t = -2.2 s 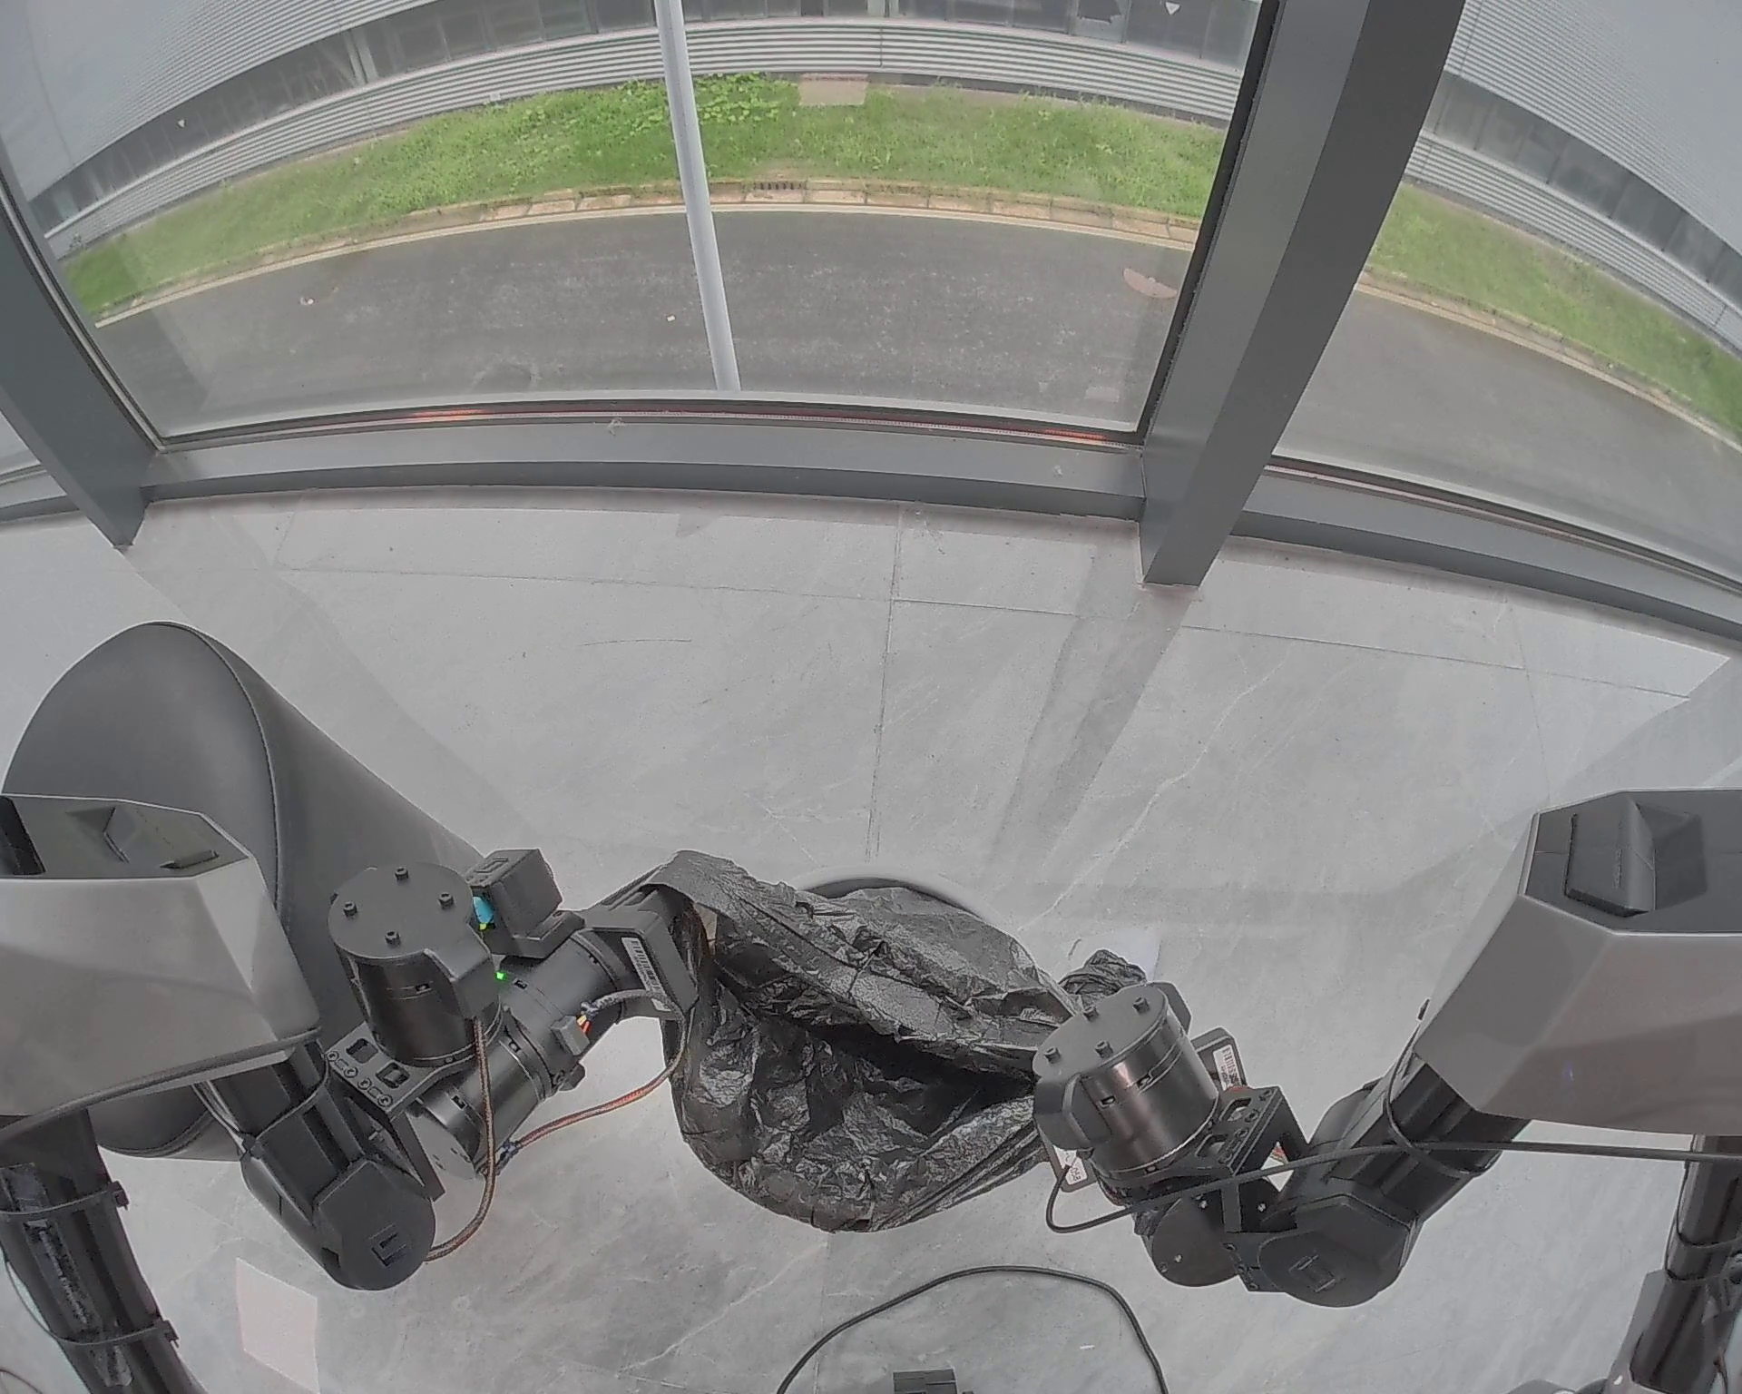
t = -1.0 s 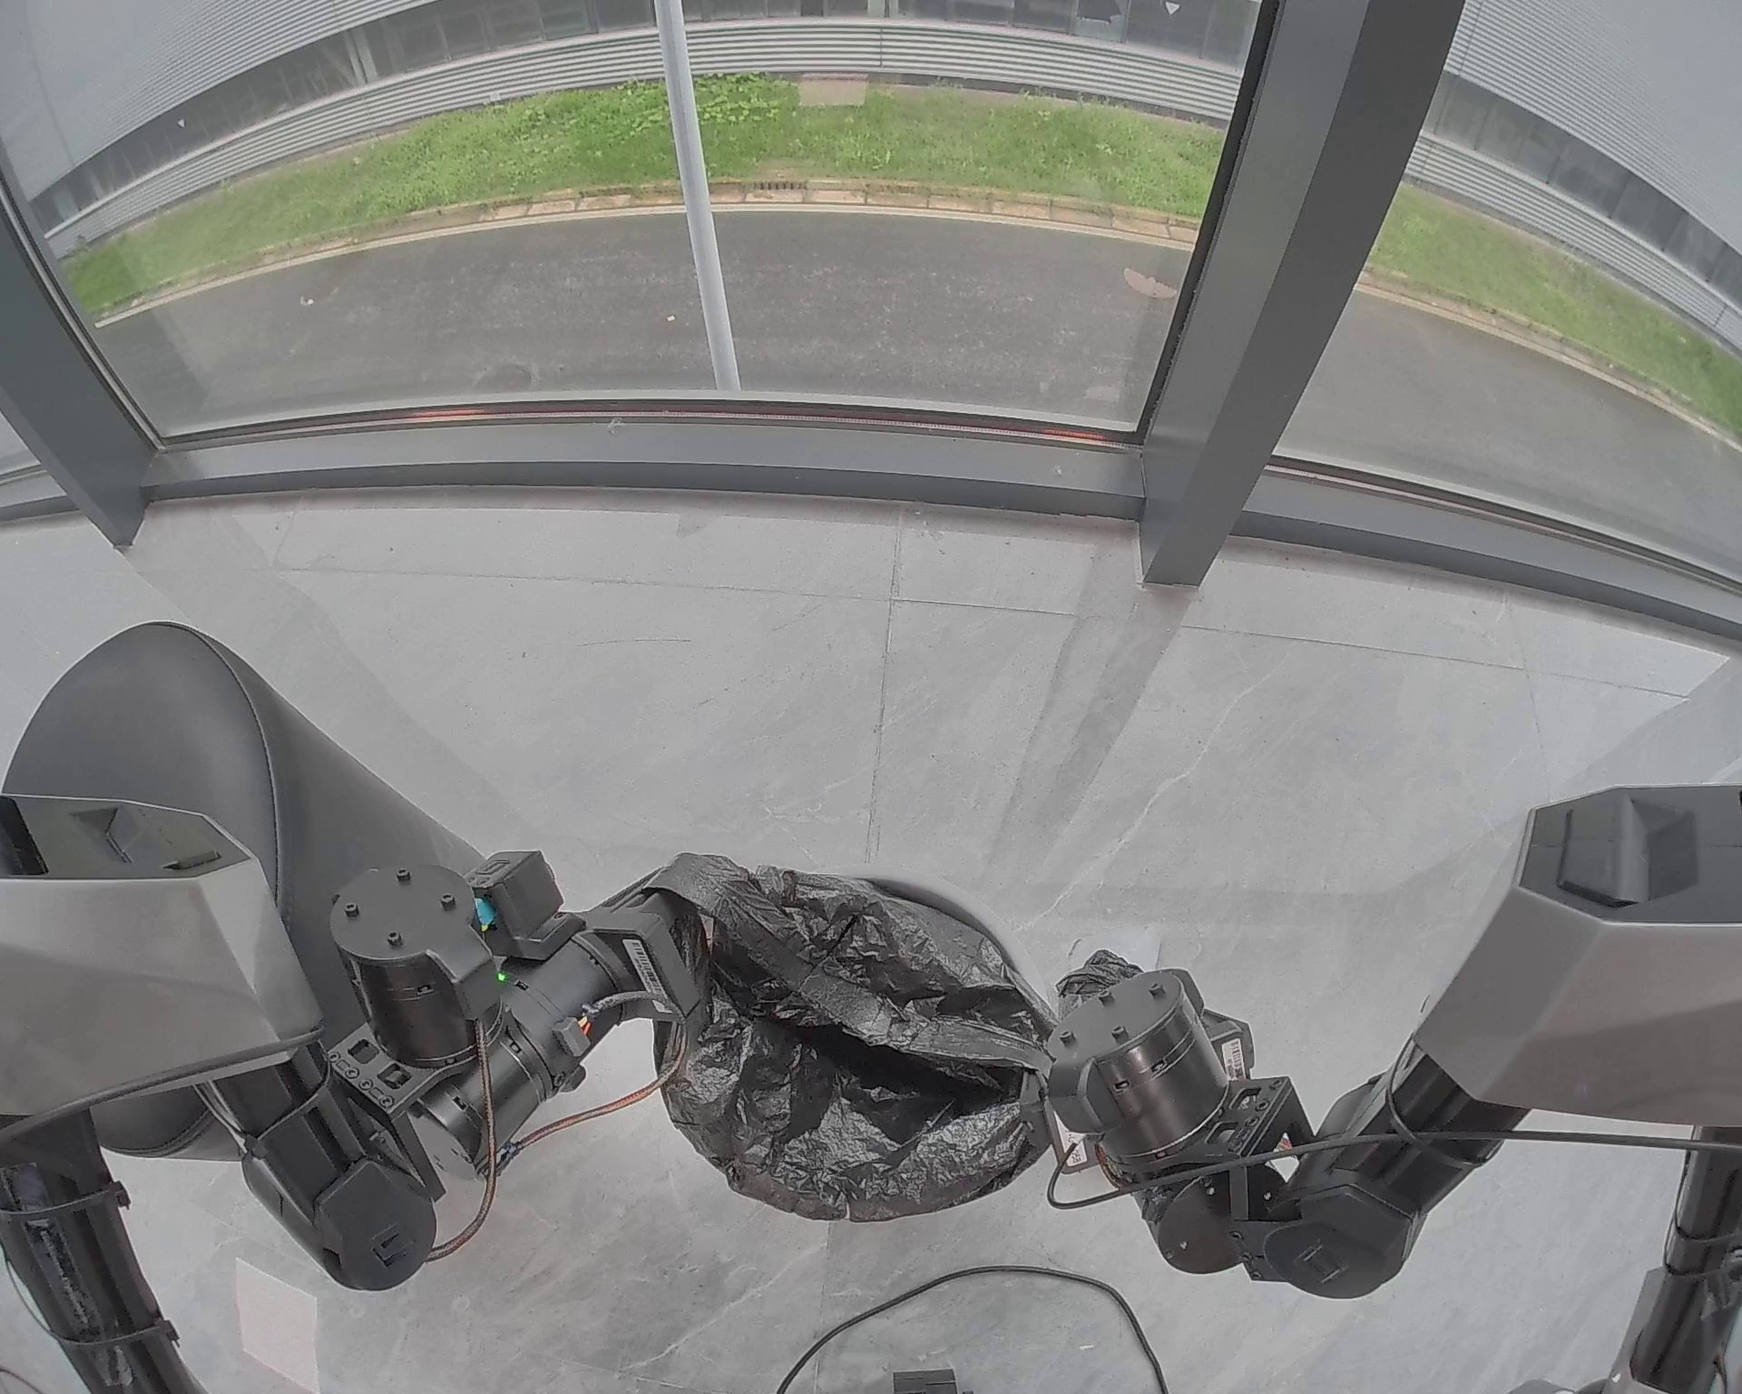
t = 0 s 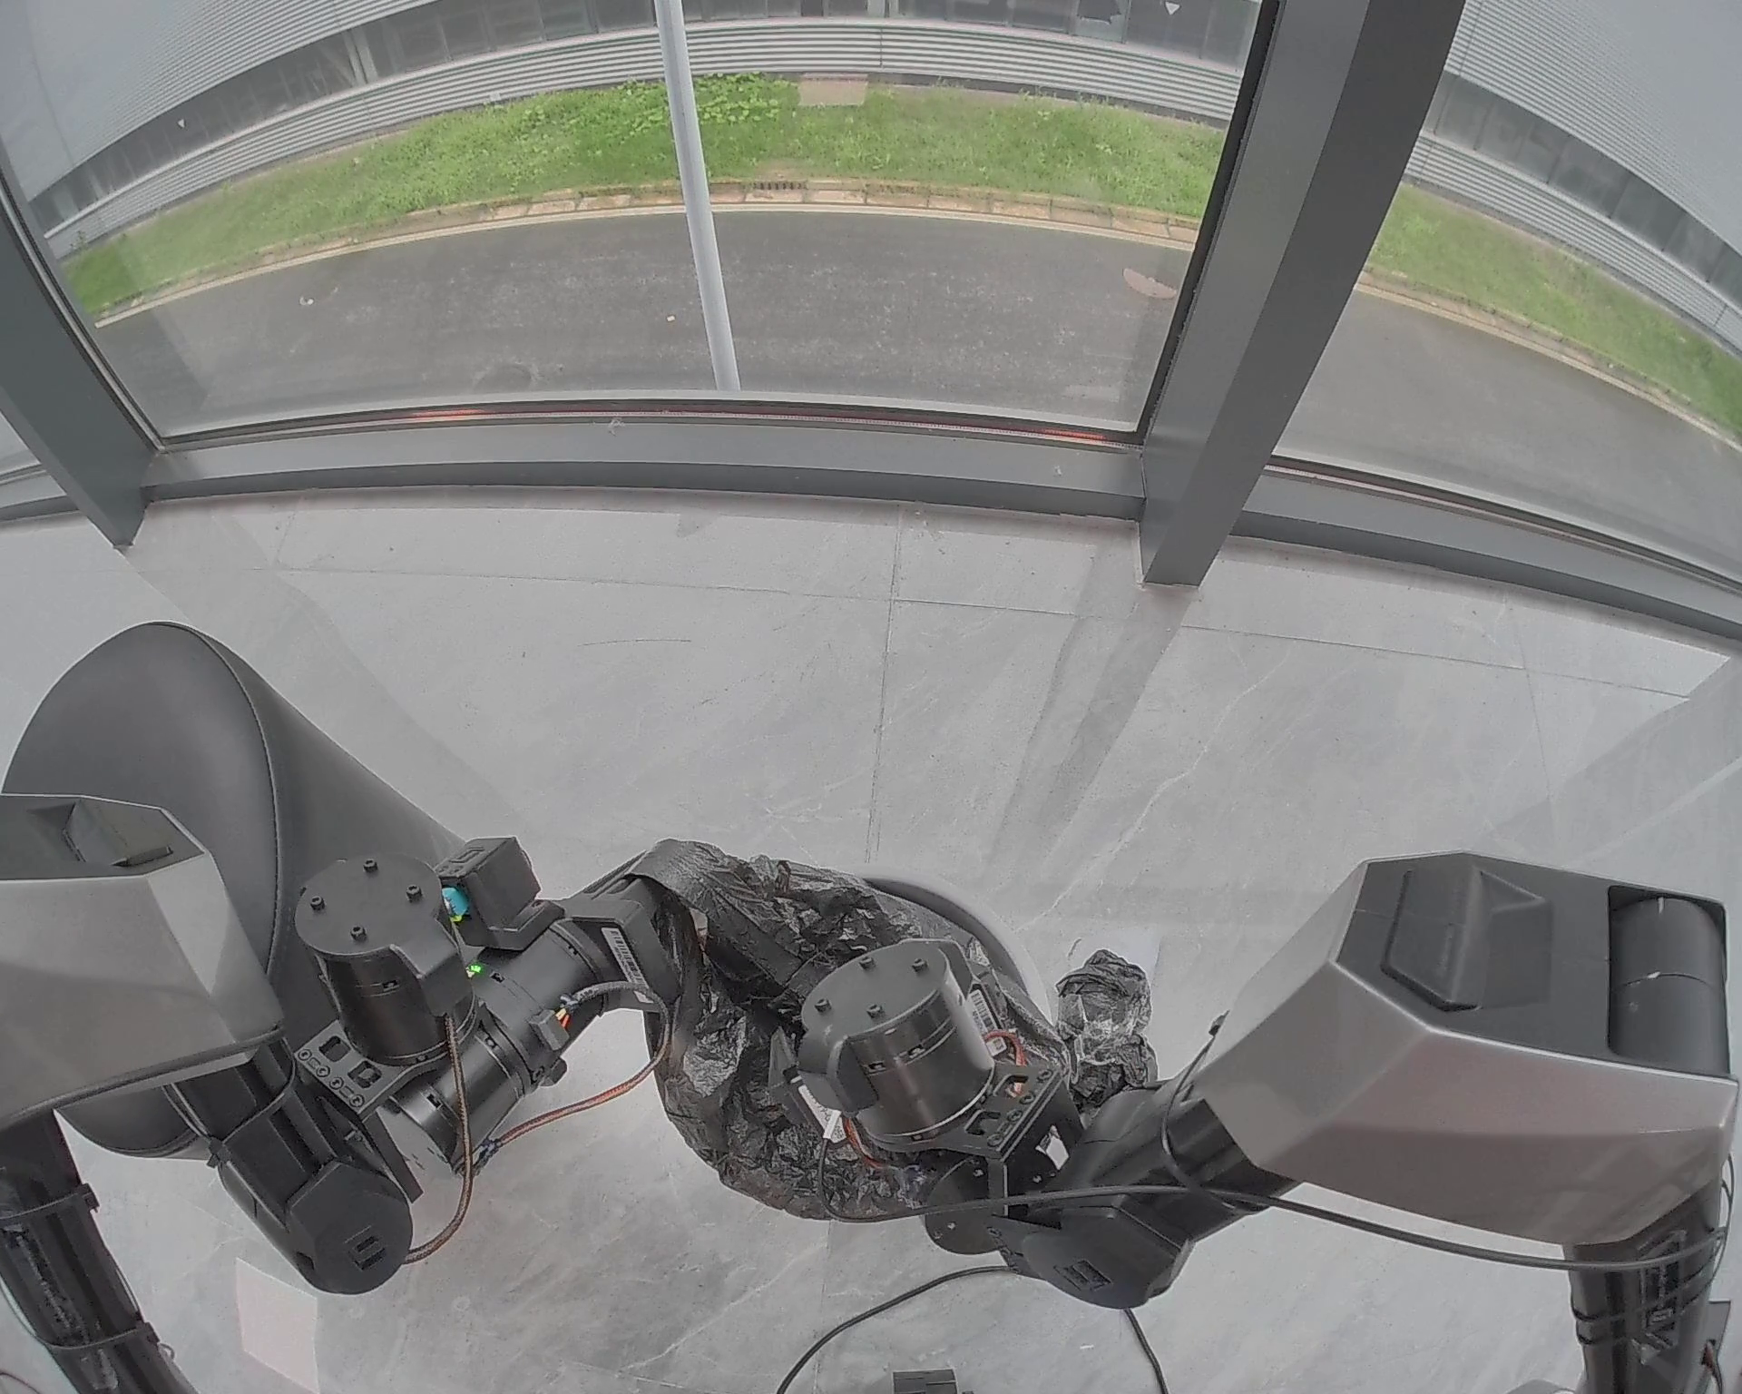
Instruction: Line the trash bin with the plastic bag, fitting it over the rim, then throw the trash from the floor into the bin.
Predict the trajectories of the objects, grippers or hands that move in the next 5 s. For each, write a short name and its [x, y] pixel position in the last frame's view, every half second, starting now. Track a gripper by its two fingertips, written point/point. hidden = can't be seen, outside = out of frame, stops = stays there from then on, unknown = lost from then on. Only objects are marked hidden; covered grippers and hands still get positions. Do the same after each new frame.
black plastic bin liner: [830, 1035] [828, 1033] [826, 1030] [830, 1027] [844, 1022] [854, 1020] stops
robot's left gripper: [668, 877]/[675, 877] [665, 878]/[671, 878] [663, 876]/[668, 875] [662, 874]/[668, 874] [666, 886]/[672, 886] [671, 906]/[677, 905] [679, 926]/[685, 926] stops
robot's right gripper: [789, 1032]/[930, 957] [785, 1026]/[917, 953] [853, 981]/[859, 977] [897, 920]/[903, 917] [960, 871]/[966, 868] [1027, 852]/[1033, 850] stops

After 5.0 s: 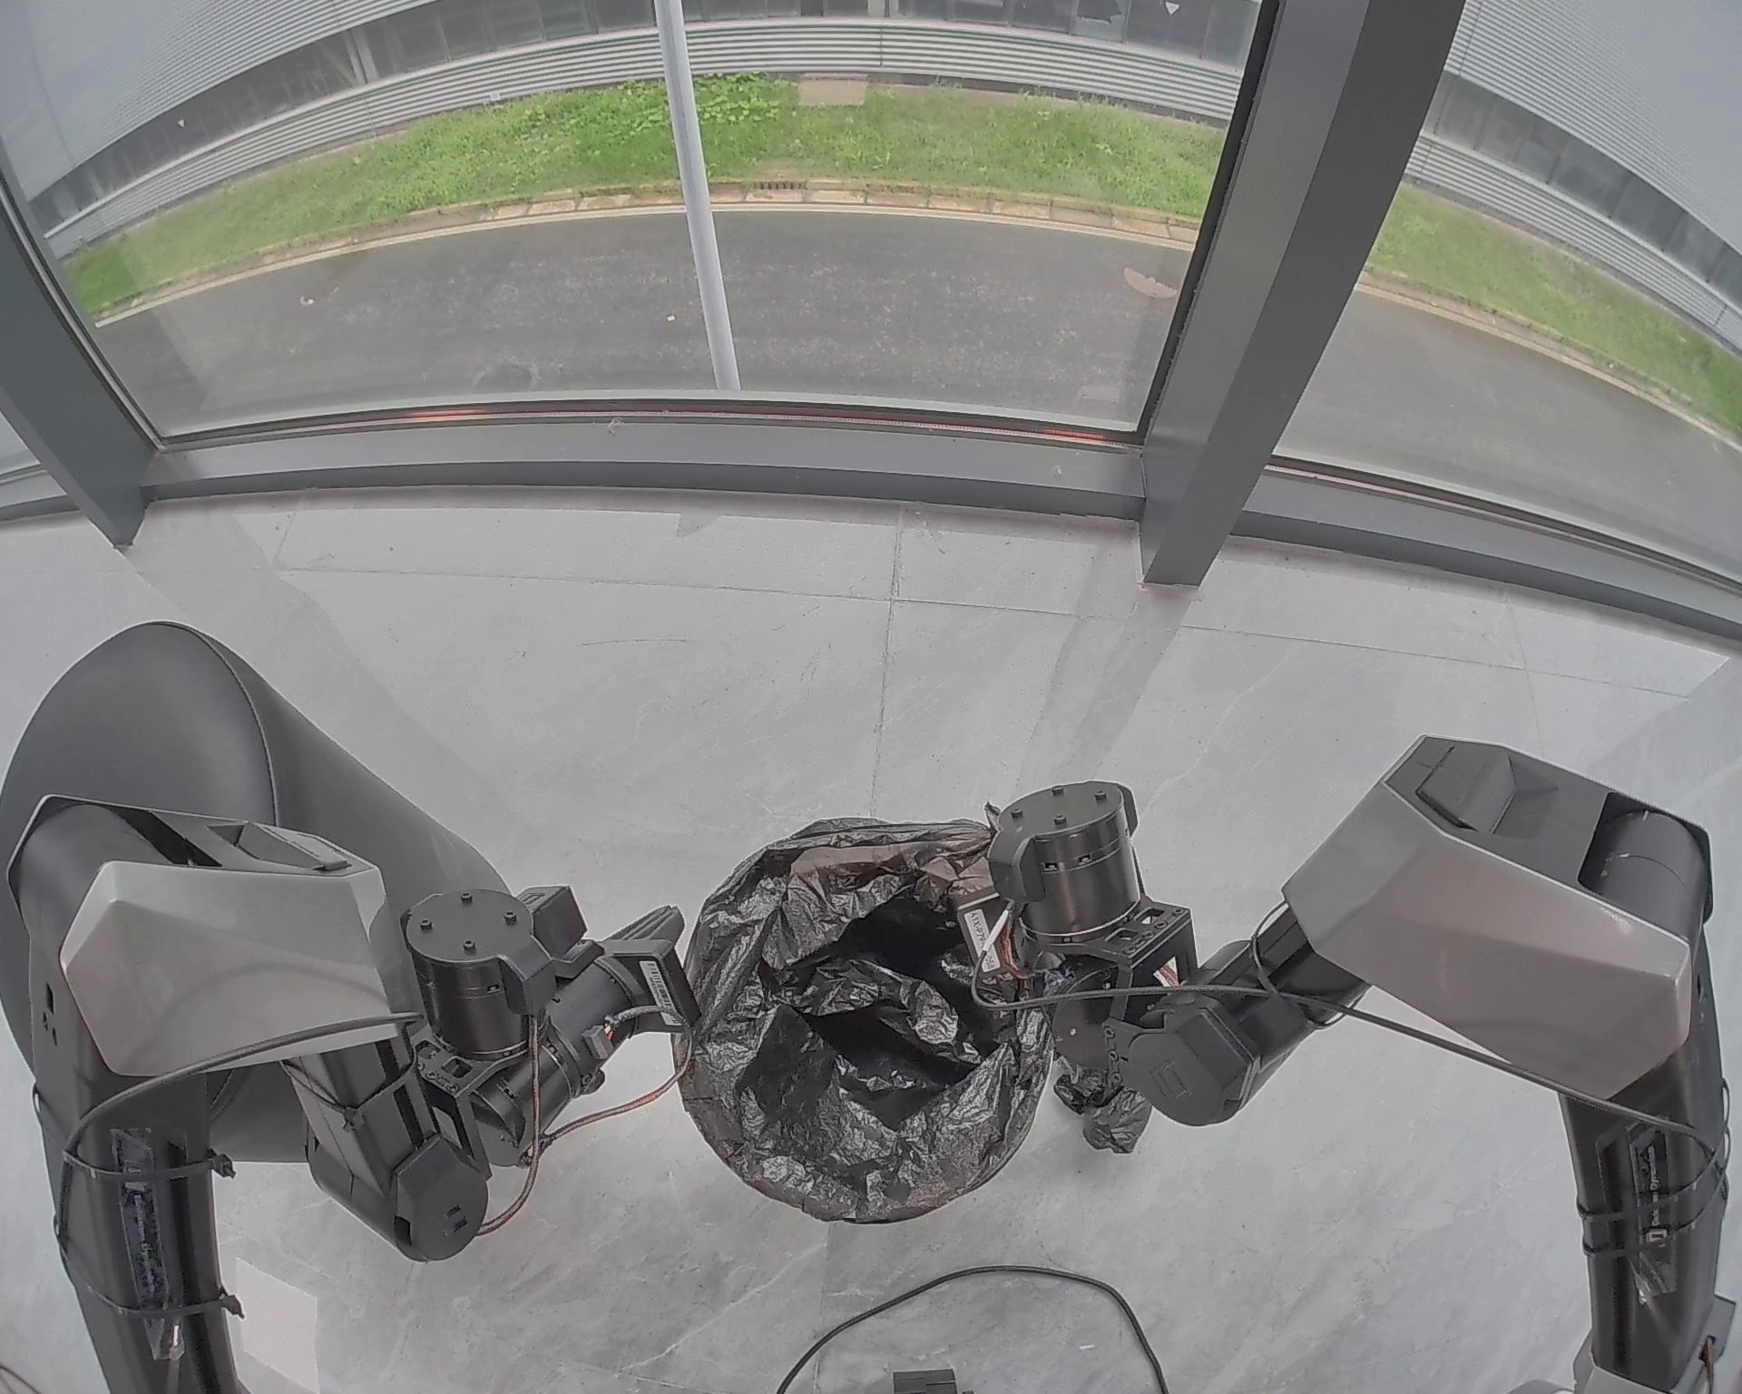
robot's left gripper: [675, 932]/[681, 931] [639, 897]/[644, 896] [572, 853]/[577, 852] stops
robot's right gripper: [1024, 857]/[1030, 855] [950, 847]/[1086, 806] [950, 831]/[1090, 793] [954, 974]/[1104, 923] [970, 1017]/[1115, 972] [1027, 999]/[1044, 994] [1059, 990]/[1065, 988] [1096, 1047]/[1102, 1045] [1103, 990]/[1118, 985] [1033, 981]/[1169, 947] [1108, 938]/[1235, 918]

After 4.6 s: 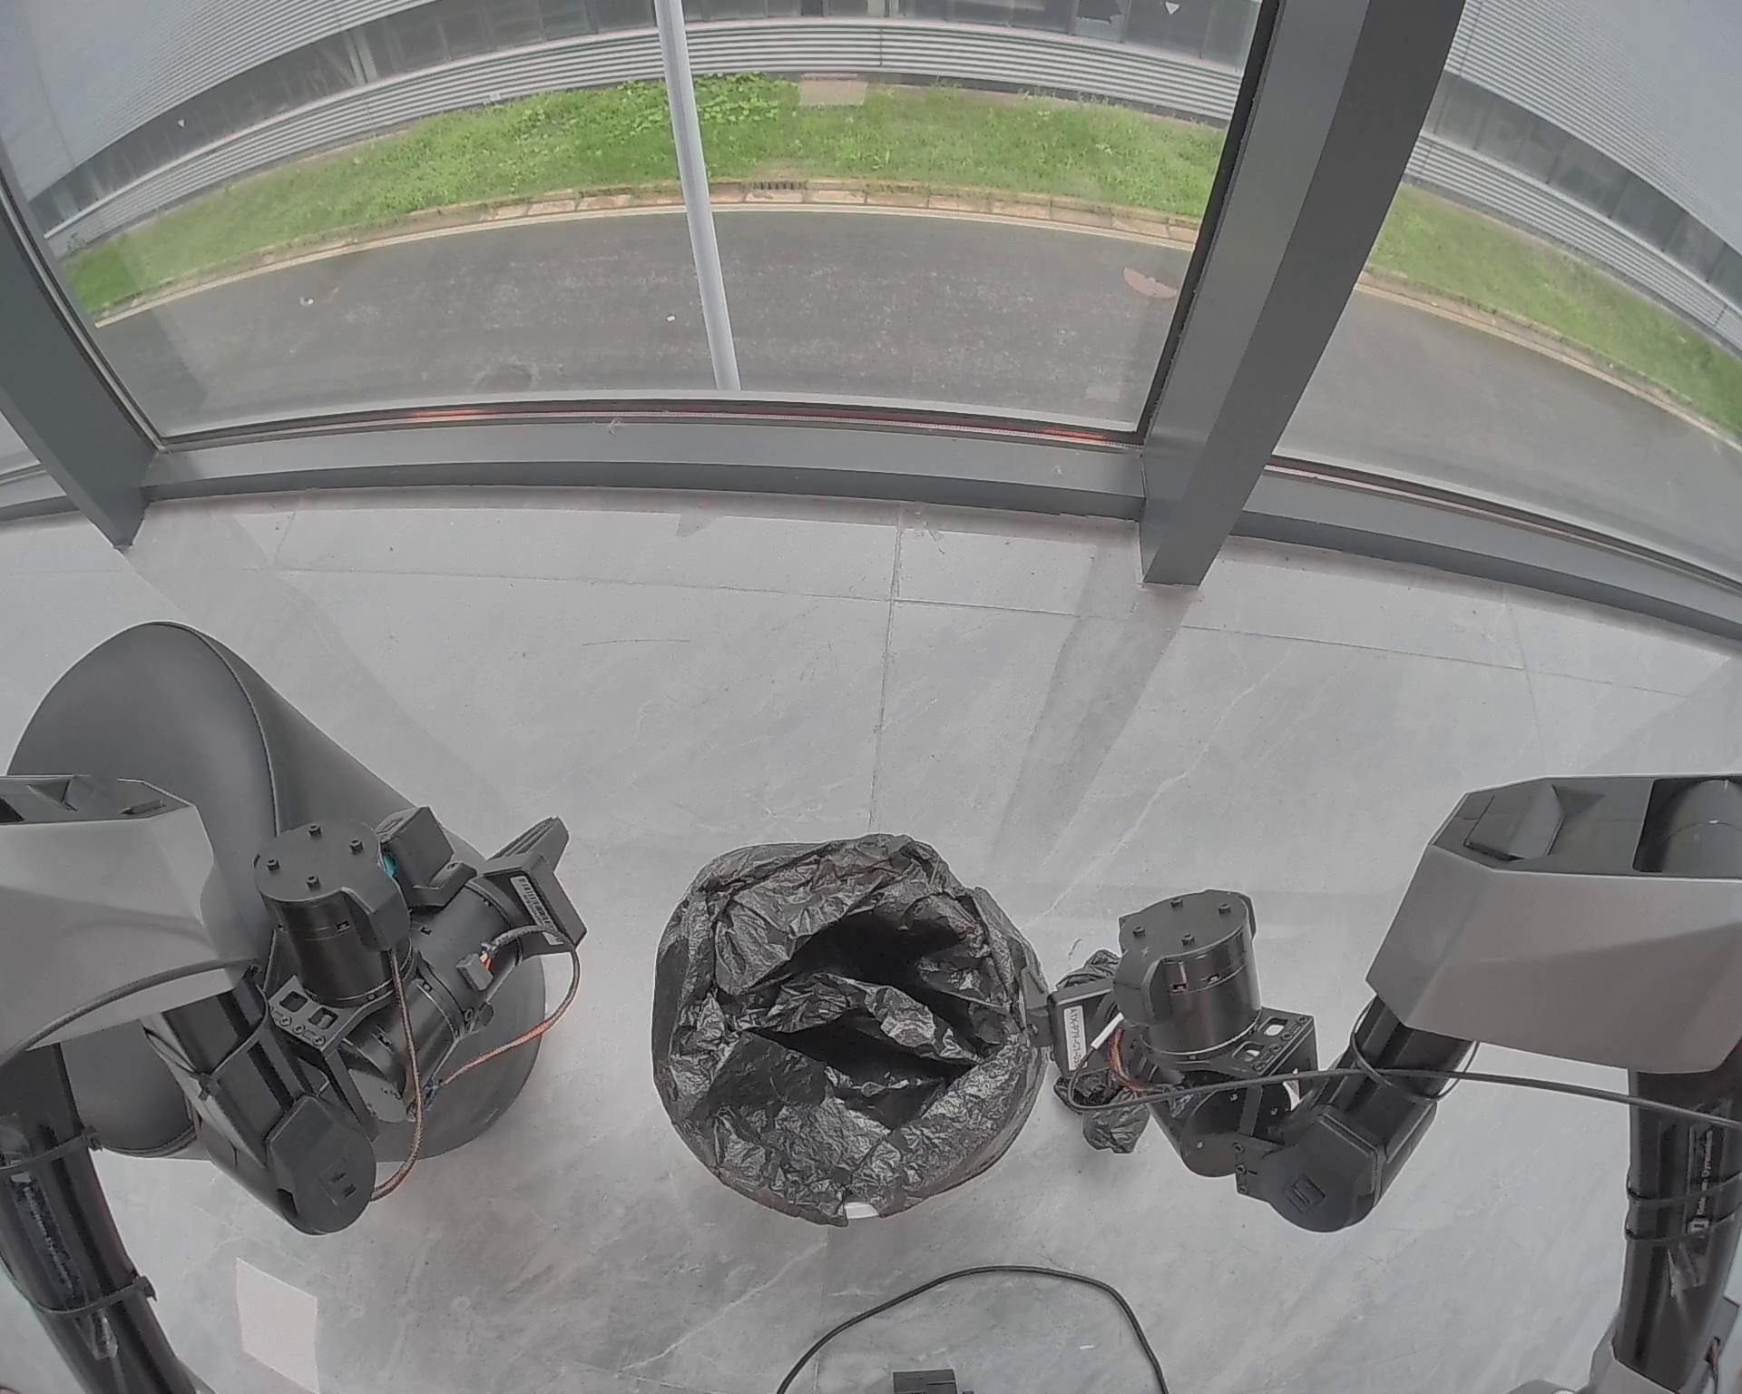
crumpled black and white trash: [1105, 1043] [1105, 1043] [1105, 1043] [1105, 1043] [1105, 1043] [1105, 1043] [1105, 1043] [1105, 1043] [1128, 1074] [1173, 1166] [1197, 1171]
robot's right gripper: [1036, 971]/[1173, 938] [1119, 945]/[1242, 926] [1099, 964]/[1214, 951] [1052, 935]/[1165, 942] [1035, 926]/[1147, 934] [1043, 930]/[1153, 937] [1052, 923]/[1160, 925] [1057, 950]/[1164, 948] [1079, 1055]/[1184, 1045] [1128, 1206]/[1218, 1184] [1202, 1228]/[1210, 1226]

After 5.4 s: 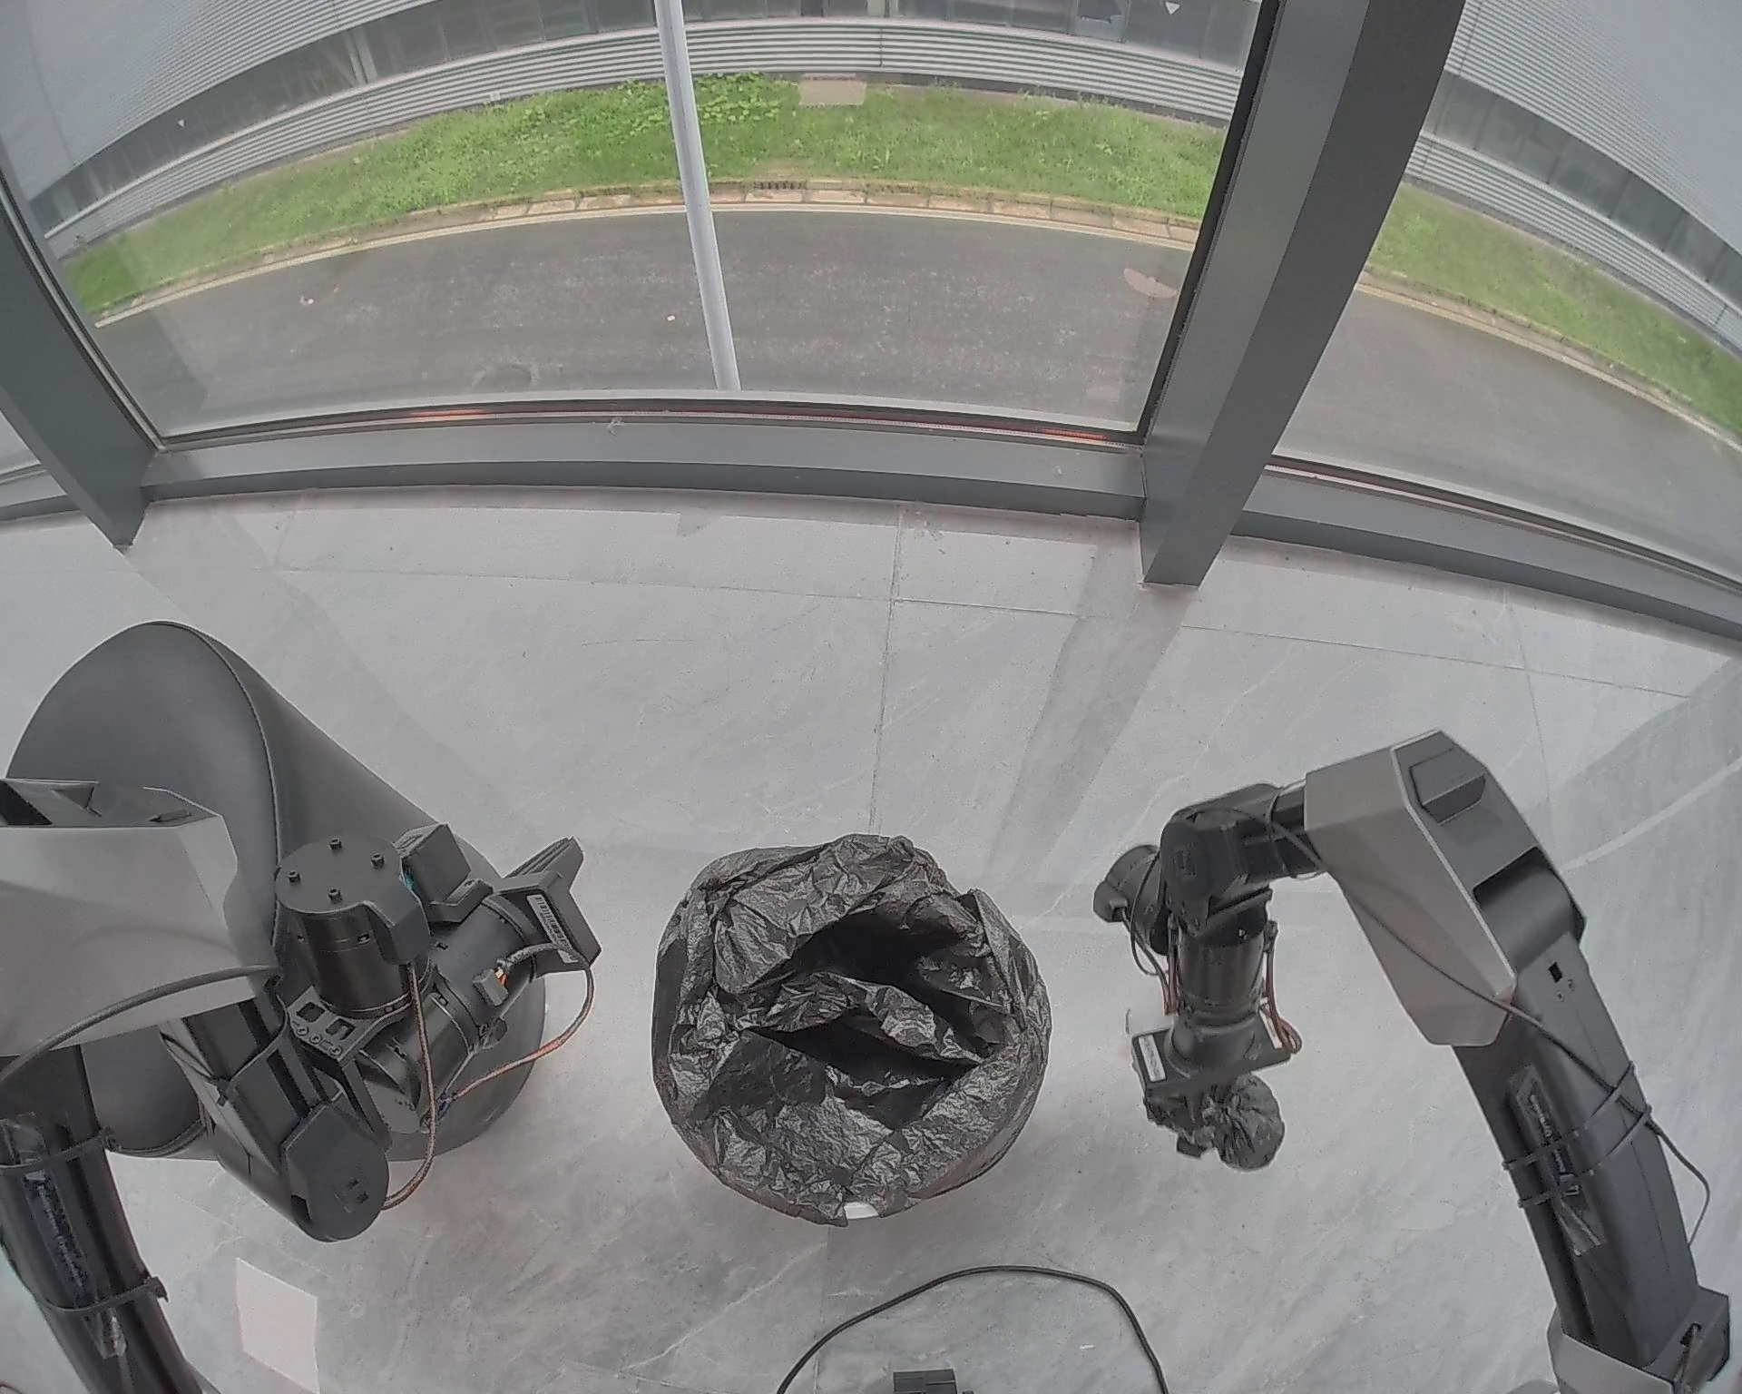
crumpled black and white trash: [1200, 1089] [1051, 920] [912, 977] [844, 991] [819, 999] [828, 1008] [830, 1012] stops
robot's left gripper: [577, 866]/[582, 865] [577, 864]/[582, 863] [578, 865]/[583, 864] [578, 863]/[583, 862] [580, 864]/[586, 863] [581, 865]/[586, 864] [584, 867]/[590, 866] [590, 870]/[595, 869] [590, 870]/[596, 869] [585, 859]/[591, 858] [527, 781]/[533, 781]
robot's right gripper: [1199, 1114]/[1208, 1111] [1057, 971]/[1068, 966] [931, 1046]/[944, 1041] [826, 1036]/[837, 1032] [827, 1032]/[853, 1021] [753, 1035]/[894, 972] [676, 1034]/[826, 957] [705, 1001]/[842, 946] [750, 1062]/[874, 1011] [778, 1050]/[908, 985] [849, 862]/[990, 729]

